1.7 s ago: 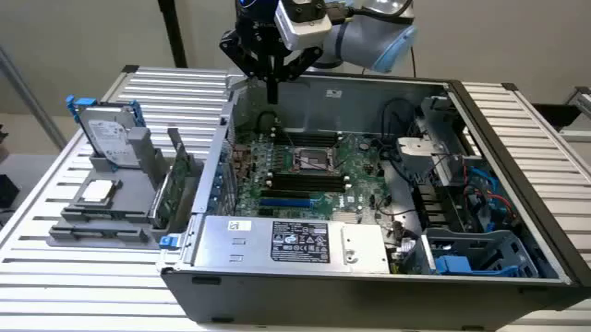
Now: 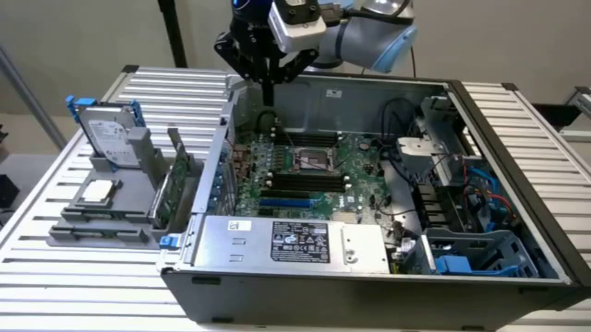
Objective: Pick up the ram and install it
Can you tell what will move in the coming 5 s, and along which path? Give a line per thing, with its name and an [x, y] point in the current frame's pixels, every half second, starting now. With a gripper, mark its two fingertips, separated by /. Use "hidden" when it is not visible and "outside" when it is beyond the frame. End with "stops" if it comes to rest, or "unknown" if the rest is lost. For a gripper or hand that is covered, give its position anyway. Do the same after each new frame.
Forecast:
gripper: [269, 100]/[269, 100] [257, 105]/[257, 105] [243, 109]/[243, 109] [226, 113]/[226, 113] [209, 116]/[209, 116] [192, 118]/[192, 118] [175, 120]/[175, 120] [157, 122]/[157, 122] [140, 123]/[140, 123] [122, 125]/[122, 125] [104, 126]/[104, 126]

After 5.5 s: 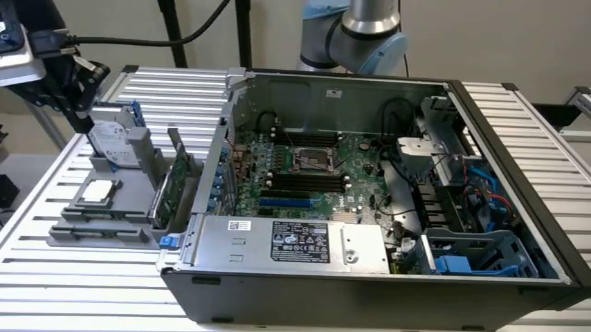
gripper: [86, 128]/[86, 128] [69, 129]/[69, 129] [59, 131]/[59, 131] stops

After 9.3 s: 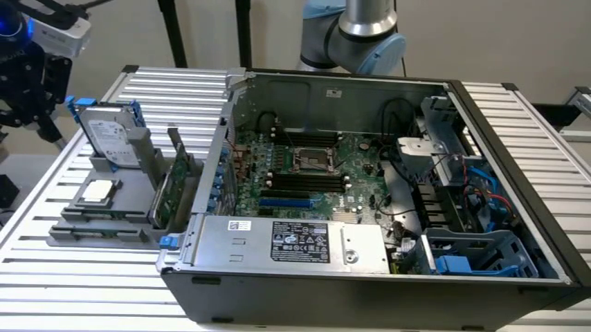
gripper: [51, 136]/[51, 136] [51, 138]/[51, 138] [50, 141]/[50, 141] [49, 146]/[49, 146] [49, 153]/[49, 153] [49, 162]/[49, 162] [50, 171]/[50, 171] [56, 175]/[56, 175] [62, 179]/[62, 179] [66, 183]/[66, 183] [69, 186]/[69, 186]

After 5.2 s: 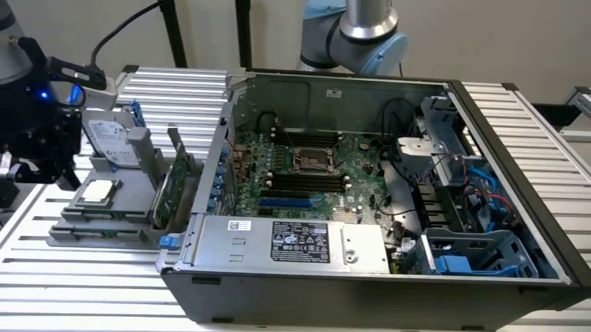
gripper: [70, 187]/[70, 187] [72, 189]/[72, 189] [73, 192]/[73, 192] [75, 197]/[75, 197] [87, 173]/[59, 221] [88, 177]/[63, 225] [90, 181]/[66, 229] [93, 185]/[69, 233] [95, 189]/[72, 236] [97, 193]/[74, 240] [99, 196]/[77, 243]

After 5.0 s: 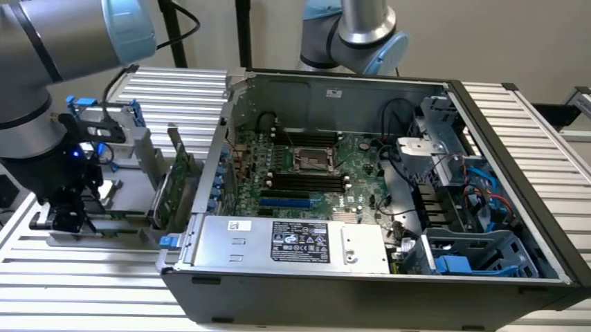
gripper: [99, 196]/[77, 243] [101, 200]/[80, 247] [103, 203]/[82, 250] [105, 206]/[85, 253] [106, 206]/[86, 253] [106, 206]/[85, 252] [108, 206]/[86, 252] [108, 206]/[86, 252] [108, 206]/[86, 253] [107, 207]/[86, 253] [100, 233]/[100, 233]

